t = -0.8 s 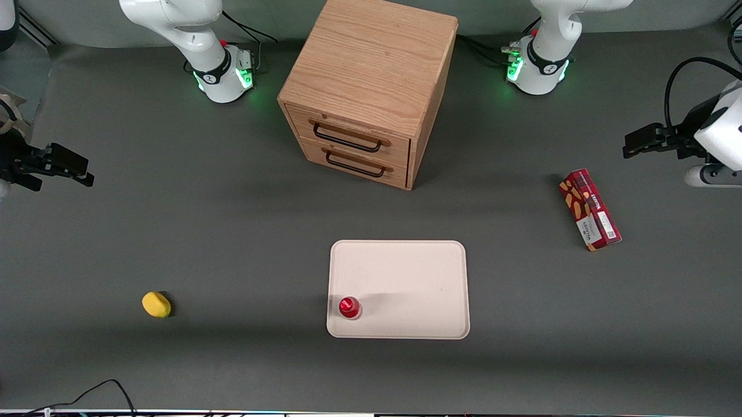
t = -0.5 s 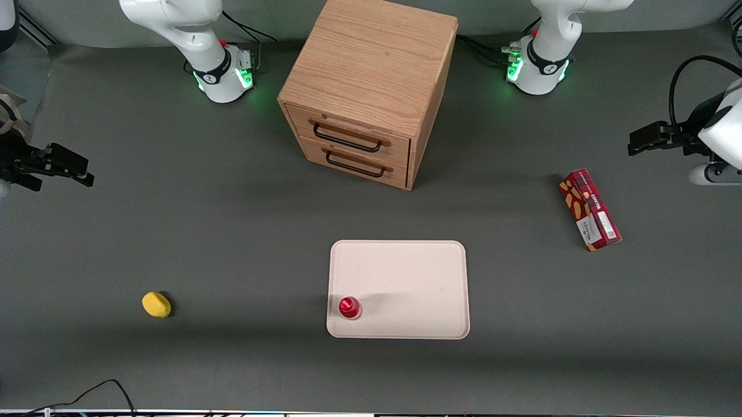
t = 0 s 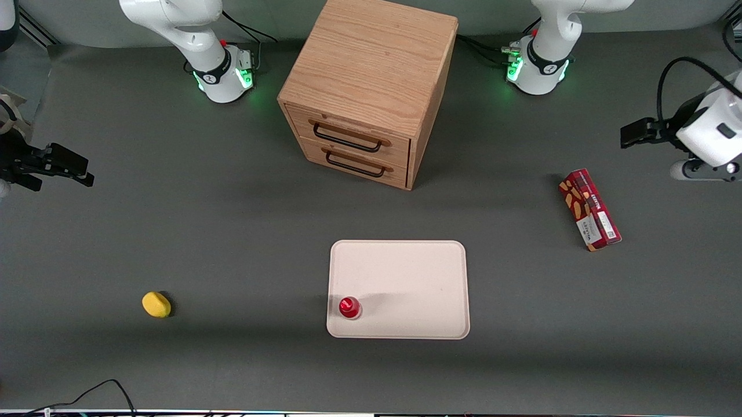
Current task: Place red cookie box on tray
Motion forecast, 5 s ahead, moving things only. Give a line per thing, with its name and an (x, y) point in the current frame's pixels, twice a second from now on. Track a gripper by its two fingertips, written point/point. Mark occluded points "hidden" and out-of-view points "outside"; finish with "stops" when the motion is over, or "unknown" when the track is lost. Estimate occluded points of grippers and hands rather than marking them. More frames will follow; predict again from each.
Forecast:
red cookie box: (590, 210) (590, 210) (590, 210) (590, 210) (590, 210) (592, 206) (598, 196) (600, 172) (530, 183) (468, 224) (441, 262)
gripper: (624, 143)/(675, 143) (601, 173)/(641, 171) (593, 198)/(627, 191) (582, 213)/(614, 205) (583, 219)/(607, 213) (589, 217)/(598, 215) (598, 205)/(607, 202) (602, 185)/(613, 182) (540, 188)/(551, 184) (447, 242)/(457, 240) (435, 273)/(445, 272)

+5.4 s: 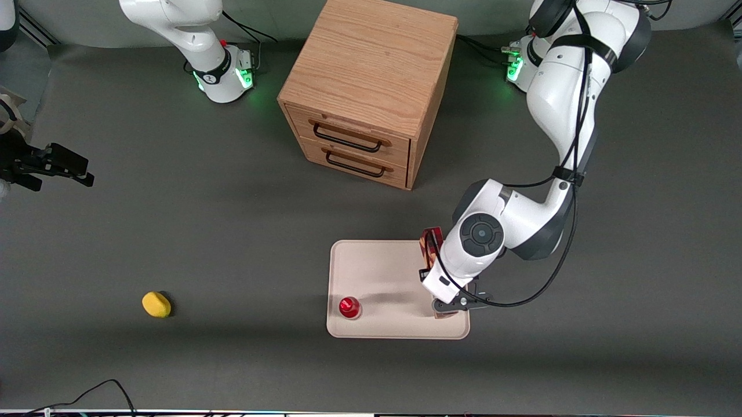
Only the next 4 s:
gripper: (437, 282)/(447, 281) (443, 289)/(453, 288) (441, 295)/(454, 293) (438, 288)/(472, 284) (458, 250)/(497, 243) (542, 192)/(592, 188) (630, 151)/(680, 151) (661, 140)/(715, 143) unknown

